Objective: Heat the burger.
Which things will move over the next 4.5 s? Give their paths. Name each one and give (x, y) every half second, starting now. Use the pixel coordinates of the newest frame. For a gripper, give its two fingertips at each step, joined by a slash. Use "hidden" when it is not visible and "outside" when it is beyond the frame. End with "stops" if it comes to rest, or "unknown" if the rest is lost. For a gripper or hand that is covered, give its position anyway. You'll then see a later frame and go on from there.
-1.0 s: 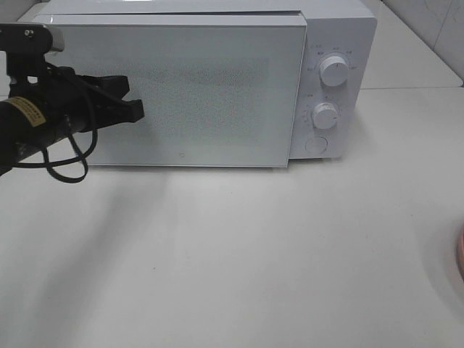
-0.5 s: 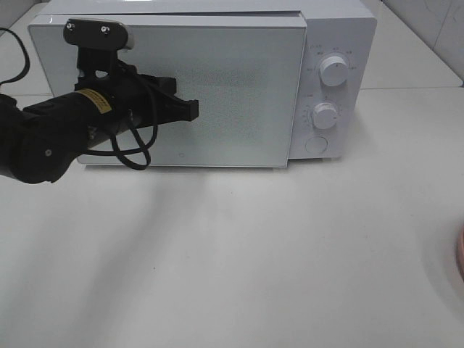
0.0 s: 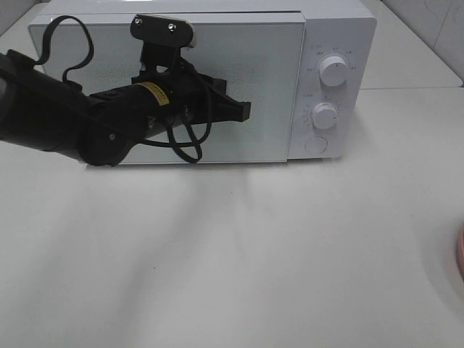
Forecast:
black robot gripper: (249, 115)/(249, 107) (265, 104)/(266, 95) (275, 106)/(276, 97) (248, 166)/(253, 155) (199, 223)/(209, 211) outside outside outside outside outside

